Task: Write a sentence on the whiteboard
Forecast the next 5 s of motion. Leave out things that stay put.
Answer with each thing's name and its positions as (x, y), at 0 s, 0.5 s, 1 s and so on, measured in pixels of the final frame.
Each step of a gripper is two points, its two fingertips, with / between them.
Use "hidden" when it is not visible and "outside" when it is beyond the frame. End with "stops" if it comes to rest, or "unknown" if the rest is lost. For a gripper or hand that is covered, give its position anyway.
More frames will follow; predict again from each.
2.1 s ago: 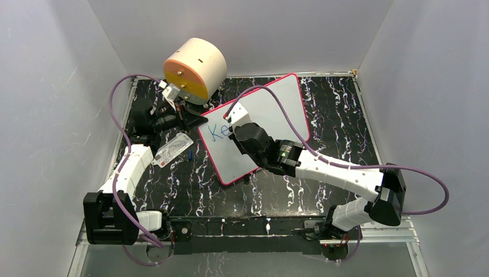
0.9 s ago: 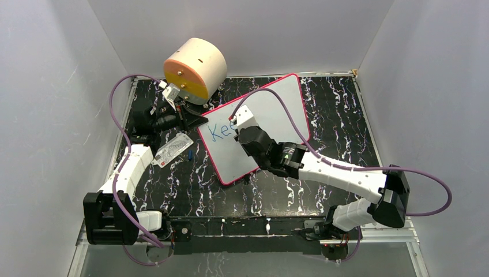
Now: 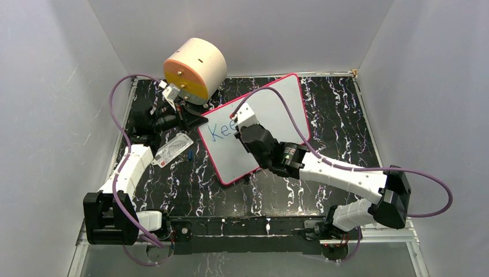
robot's right gripper: (246, 131)/(247, 130) (245, 129)/(247, 128) (247, 134)/(249, 133) (251, 142)/(252, 141) (250, 131)/(251, 131) (246, 129)/(248, 128) (246, 126)/(248, 126) (250, 126)/(252, 125) (251, 131)/(252, 130) stops

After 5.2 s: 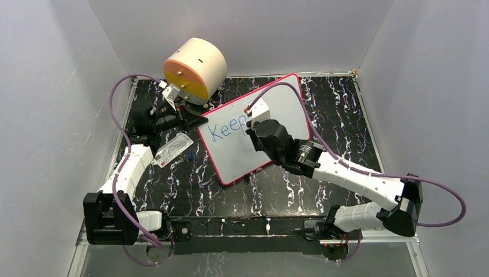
white marker with blue ink: (252, 129) (263, 125) (266, 121) (265, 120) (264, 120) (264, 119) (264, 120) (262, 122) (264, 124) (268, 123) (268, 118)
robot's right gripper: (252, 130)/(254, 129) (264, 126)/(266, 125) (266, 123)/(268, 122) (268, 123)/(270, 122) (264, 122)/(266, 121) (264, 122)/(265, 121) (263, 122)/(265, 122) (262, 124)/(263, 123) (264, 129)/(266, 128) (269, 128)/(271, 127) (267, 120)/(269, 119)

